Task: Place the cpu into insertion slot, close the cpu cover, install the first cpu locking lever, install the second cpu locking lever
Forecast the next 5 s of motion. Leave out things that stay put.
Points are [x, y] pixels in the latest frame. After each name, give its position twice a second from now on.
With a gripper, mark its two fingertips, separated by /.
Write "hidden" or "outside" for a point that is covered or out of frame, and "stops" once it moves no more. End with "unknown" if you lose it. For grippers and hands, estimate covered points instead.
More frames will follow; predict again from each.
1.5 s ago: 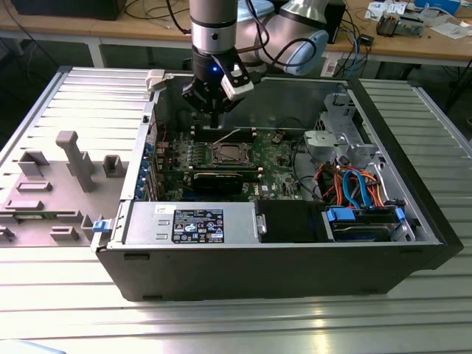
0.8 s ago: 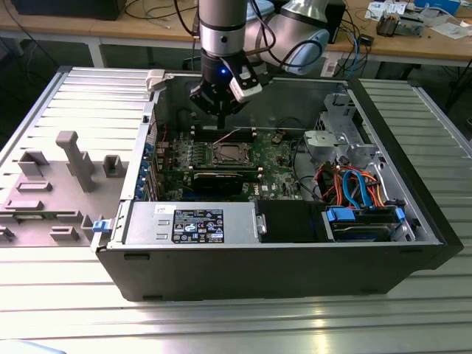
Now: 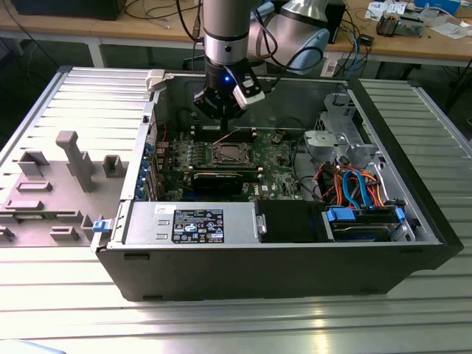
gripper: [223, 133]/[223, 133] [226, 134]/[225, 134] [226, 134]/[226, 134] [228, 134]/[228, 134] [230, 135]/[229, 135] [231, 135]/[231, 135] [232, 136]/[232, 136] [234, 137]/[233, 137] [235, 139]/[235, 139] stops

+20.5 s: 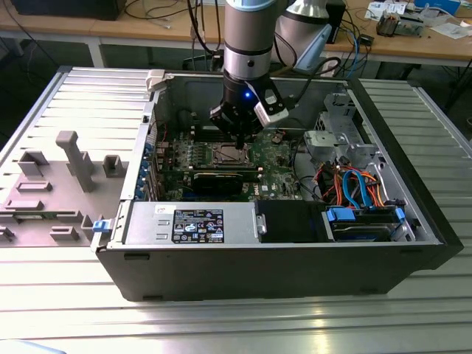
gripper: [240, 150]/[240, 150] [238, 151]/[238, 151] [237, 154]/[236, 154] [235, 156]/[234, 156] [233, 158]/[233, 158] [231, 159]/[231, 159] [229, 160]/[229, 160] stops

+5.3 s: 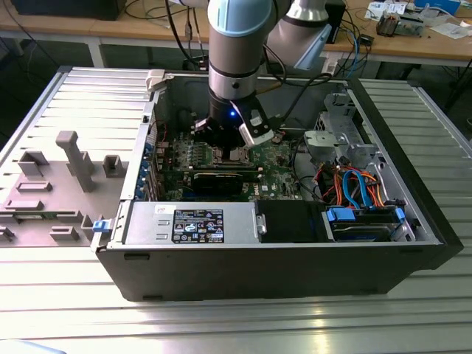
gripper: [227, 161]/[227, 161] [226, 162]/[226, 162] [226, 162]/[225, 162] [224, 164]/[224, 164] [222, 164]/[222, 164] [220, 166]/[220, 166] [218, 167]/[217, 167] stops

